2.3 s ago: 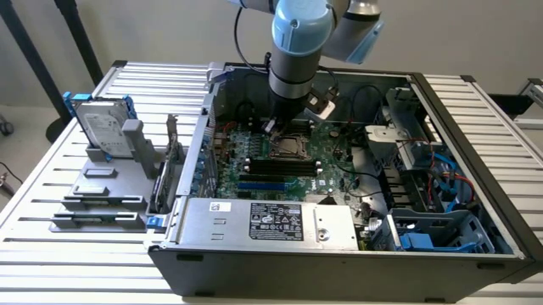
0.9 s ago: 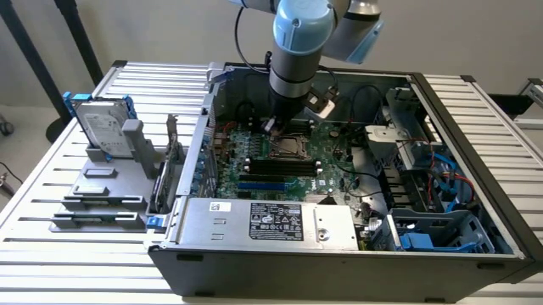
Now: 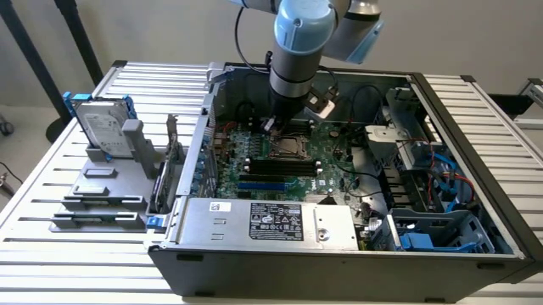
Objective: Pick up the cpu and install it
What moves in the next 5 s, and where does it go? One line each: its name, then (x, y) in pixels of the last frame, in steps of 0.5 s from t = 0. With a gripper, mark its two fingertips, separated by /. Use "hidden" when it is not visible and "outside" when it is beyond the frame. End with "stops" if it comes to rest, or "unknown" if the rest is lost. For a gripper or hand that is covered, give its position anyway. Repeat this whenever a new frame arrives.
gripper: (279, 132)/(280, 131) (281, 132)/(281, 132) (282, 132)/(282, 132) (283, 132)/(283, 132) (284, 133)/(284, 132) (285, 133)/(285, 133) (287, 133)/(288, 133) (290, 133)/(290, 133) stops

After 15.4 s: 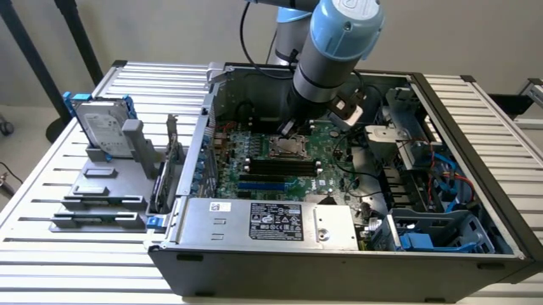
gripper: (293, 132)/(293, 132) (293, 132)/(293, 132) (293, 132)/(293, 132) (293, 132)/(293, 131) (293, 132)/(293, 132) (292, 134)/(292, 133) (288, 135)/(289, 135) (284, 137)/(284, 137) (279, 139)/(280, 139) (276, 142)/(277, 142) (274, 143)/(274, 143)

